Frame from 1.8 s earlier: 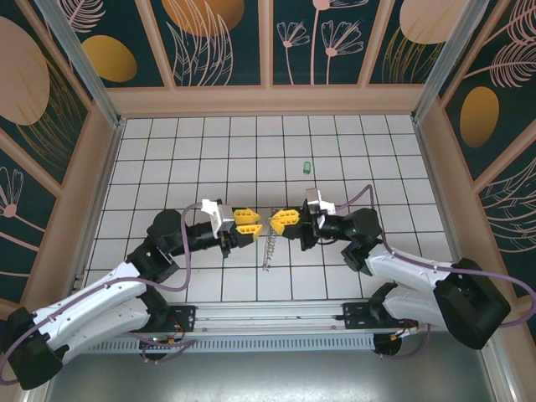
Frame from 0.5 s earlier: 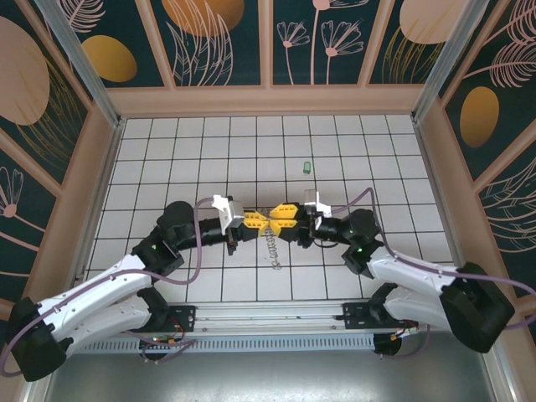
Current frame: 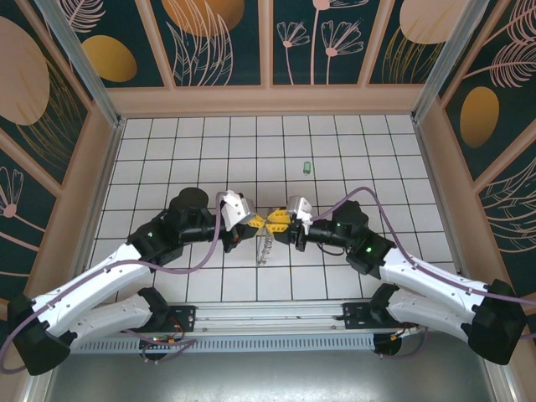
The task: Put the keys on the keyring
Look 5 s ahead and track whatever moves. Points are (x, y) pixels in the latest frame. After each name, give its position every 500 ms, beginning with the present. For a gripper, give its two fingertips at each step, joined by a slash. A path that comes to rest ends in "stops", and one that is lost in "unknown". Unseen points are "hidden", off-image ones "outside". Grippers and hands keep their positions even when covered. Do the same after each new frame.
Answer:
robot's left gripper: (263, 222)/(263, 222) (260, 228)/(260, 228) (259, 230)/(260, 230) (258, 223)/(260, 232) (254, 222)/(257, 232) (261, 220)/(264, 231) (265, 221)/(266, 229) (269, 226)/(269, 226) (264, 220)/(264, 220) (255, 225)/(255, 225) (255, 229)/(255, 229)
robot's right gripper: (267, 225)/(269, 219) (266, 233)/(267, 228) (263, 232)/(264, 229) (263, 230)/(263, 230) (272, 229)/(272, 229) (274, 225)/(274, 225) (274, 225)/(274, 225) (274, 224)/(274, 224) (271, 234)/(274, 221) (271, 232)/(275, 222) (265, 235)/(268, 225)

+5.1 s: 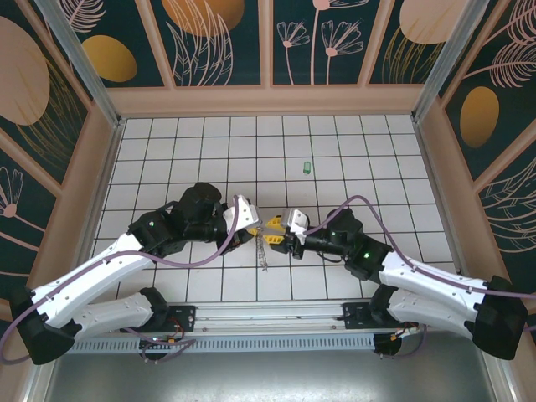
large metal keyring with small rings: (260, 245) (260, 247) (263, 249) (266, 249) stops
key with yellow tag: (255, 235) (256, 238) (257, 240) (260, 244) stops
robot's left gripper: (256, 230)/(256, 230) (258, 233)/(258, 233) (258, 232)/(258, 233) (263, 230)/(265, 235) (265, 231)/(266, 237) (266, 233)/(267, 238) (266, 232)/(267, 238) (266, 232)/(267, 240) (265, 235)/(266, 241) (264, 236)/(265, 242) (264, 240)/(264, 240)
robot's right gripper: (264, 236)/(267, 226) (262, 236)/(264, 229) (263, 233)/(263, 233) (267, 236)/(267, 236) (271, 233)/(271, 233) (270, 234)/(270, 234) (270, 235)/(270, 235) (269, 236)/(269, 236) stops

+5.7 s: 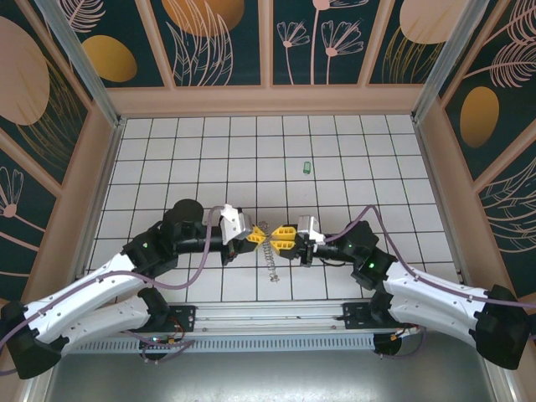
robot's left gripper: (265, 237)/(265, 237) (265, 238)/(265, 238) (264, 238)/(264, 238) (264, 237)/(264, 237) (264, 234)/(265, 240) (265, 234)/(266, 240) (267, 238)/(267, 238) (264, 234)/(264, 234) (261, 231)/(261, 231) stops
robot's right gripper: (271, 242)/(271, 236) (271, 240)/(272, 235) (270, 237)/(270, 235) (269, 237)/(269, 237) (270, 239)/(270, 239) (270, 239)/(270, 239) (270, 239)/(270, 239) (277, 241)/(282, 219) (304, 170)/(322, 160) (306, 172)/(321, 167) (308, 174)/(317, 171)

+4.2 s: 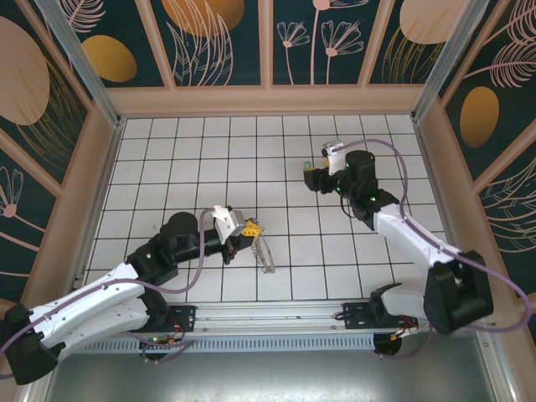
key with green tag: (307, 169) (307, 169) (307, 169) (307, 169) (307, 169) hidden (300, 170) (299, 172) (301, 183) (305, 198) (305, 198)
robot's right gripper: (307, 170)/(323, 164) (307, 171)/(320, 168) (308, 173)/(317, 171) (306, 170)/(314, 168) (307, 174)/(314, 173) (306, 172)/(312, 171) (306, 172)/(310, 171) (305, 171)/(305, 171) (308, 183)/(308, 183) (309, 203)/(309, 203) (309, 203)/(311, 203)

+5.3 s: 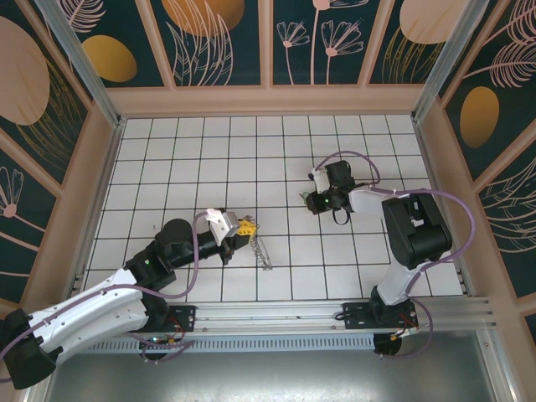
large metal keyring with small rings: (259, 243) (258, 242) (257, 242) (252, 242) (255, 251) stops
key with yellow tag: (252, 238) (251, 237) (250, 237) (244, 236) (245, 244) stops
key with green tag: (305, 198) (305, 198) (304, 198) (277, 214) (264, 242) (259, 245) stops
robot's right gripper: (309, 203)/(310, 202) (310, 202)/(310, 202) (308, 195)/(308, 195) (283, 207)/(283, 207) (267, 240)/(267, 240) (262, 238)/(262, 238) stops

